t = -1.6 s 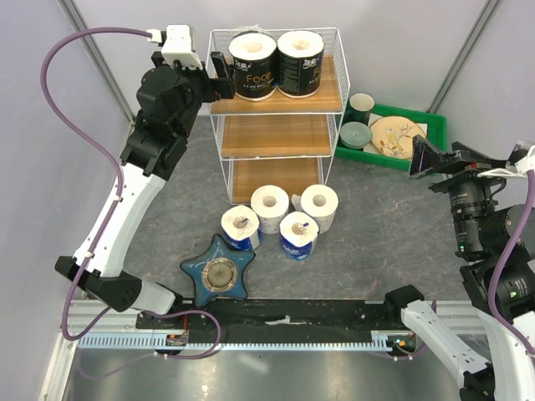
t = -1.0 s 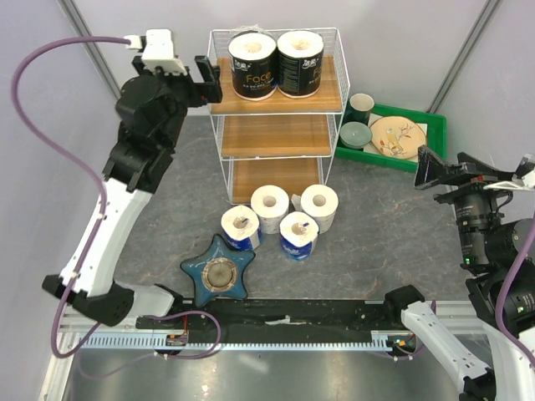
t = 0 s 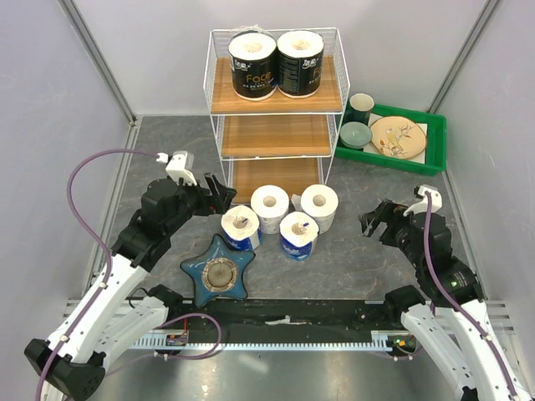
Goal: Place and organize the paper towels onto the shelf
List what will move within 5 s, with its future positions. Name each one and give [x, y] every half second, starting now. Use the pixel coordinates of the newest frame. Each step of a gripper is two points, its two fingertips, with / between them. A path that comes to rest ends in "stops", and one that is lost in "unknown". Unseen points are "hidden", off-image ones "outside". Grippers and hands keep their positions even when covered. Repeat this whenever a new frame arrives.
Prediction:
robot's left gripper: [211, 190]/[235, 190] [218, 212]/[240, 211] [214, 219]/[237, 217] [216, 223]/[238, 222] [217, 224]/[239, 223] [217, 222]/[238, 220] [224, 220]/[238, 219] [226, 222]/[237, 221] [231, 222]/[240, 222] [228, 217]/[240, 217] [222, 214]/[237, 214]
robot's right gripper: [360, 216]/[386, 222] [354, 221]/[379, 227] [353, 221]/[378, 228] [353, 222]/[377, 229] [352, 222]/[376, 229] [352, 222]/[376, 229] [352, 223]/[376, 230] [351, 224]/[376, 230] [352, 224]/[376, 231] [351, 224]/[375, 230] [341, 217]/[366, 225]

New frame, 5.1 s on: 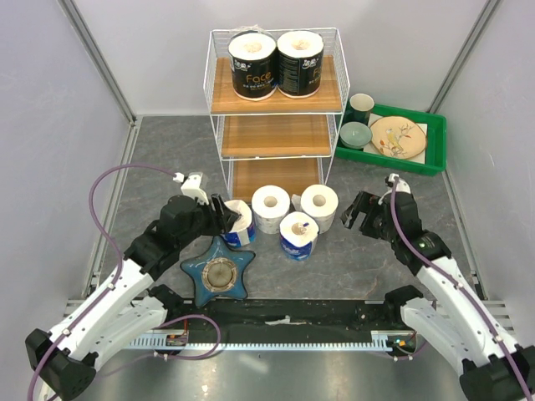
white dotted paper roll: [318, 208] [318, 208] [318, 208] [318, 208] [322, 210] [313, 173] [304, 167] [304, 145] [303, 142] [302, 140] [302, 137]
robot's left gripper: [222, 214]/[237, 214] [219, 212]/[238, 213] [217, 213]/[236, 214] [214, 211]/[235, 214] stops
robot's right gripper: [340, 216]/[365, 223] [325, 198]/[349, 205] [322, 195]/[347, 201] [321, 201]/[342, 205] [330, 203]/[339, 204] [328, 164]/[337, 165] [316, 157]/[325, 157] [318, 138]/[328, 138] [316, 134]/[326, 134] [317, 131]/[328, 132] [317, 127]/[328, 128]

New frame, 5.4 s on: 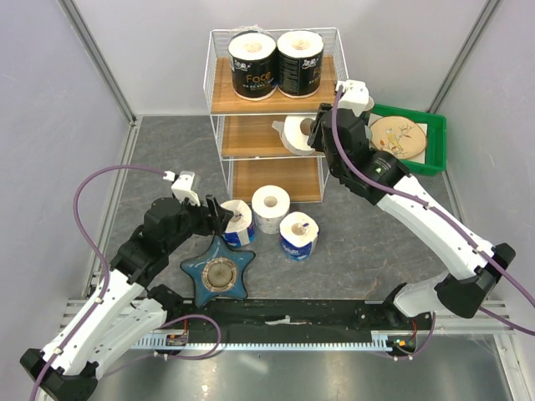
white dotted paper roll: [300, 133] [298, 129] [296, 126] [295, 125] [296, 122] stops
robot's right gripper: [315, 124]/[326, 125] [313, 121]/[323, 122] [307, 118]/[327, 121] [311, 116]/[333, 120] [320, 125]/[343, 129] [304, 199]/[324, 198] [289, 208]/[309, 207] [275, 200]/[295, 198] [272, 199]/[293, 197] [276, 201]/[291, 199] [278, 200]/[287, 198]

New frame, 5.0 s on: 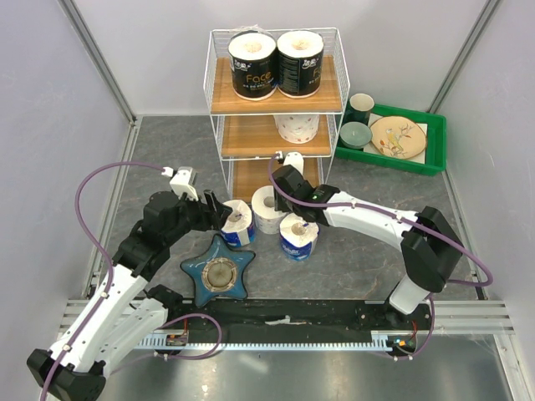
white dotted paper roll: [270, 209] [268, 196] [259, 170] [253, 153] [254, 144] [255, 140] [254, 136] [253, 132] [252, 130] [252, 127] [252, 124]
robot's right gripper: [278, 200]/[287, 199] [278, 188]/[287, 186] [270, 165]/[280, 163] [266, 138]/[276, 137] [268, 135]/[279, 134] [267, 130]/[278, 129] [269, 124]/[280, 123] [267, 122]/[277, 122] [265, 120]/[278, 121] [261, 120]/[284, 120] [274, 140]/[298, 138]

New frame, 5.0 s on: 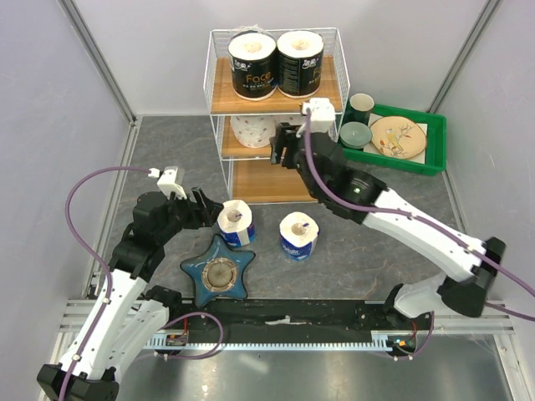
blue-wrapped paper roll: [298, 236] [298, 236] [298, 236] [298, 236] [298, 236] [301, 236] [298, 214] [294, 195] [293, 185] [293, 183] [289, 180]
robot's right gripper: [273, 138]/[296, 137] [298, 192]/[321, 190] [306, 229]/[331, 228] [303, 230]/[328, 230] [299, 230]/[322, 230] [305, 229]/[318, 229] [306, 202]/[318, 203] [300, 190]/[312, 191] [300, 177]/[311, 179] [300, 177]/[311, 179] [296, 172]/[307, 174]

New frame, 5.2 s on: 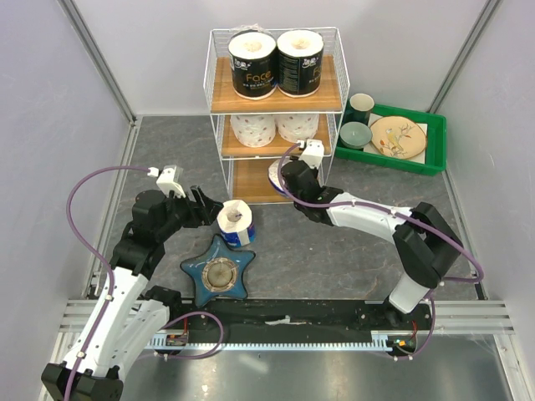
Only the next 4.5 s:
robot's right gripper: [294, 171]/[305, 173] [294, 170]/[305, 171] [290, 171]/[313, 174] [288, 164]/[313, 168] [283, 168]/[309, 170] [277, 174]/[304, 175] [260, 196]/[286, 194] [242, 214]/[267, 207] [233, 215]/[256, 208] [242, 211]/[251, 208]

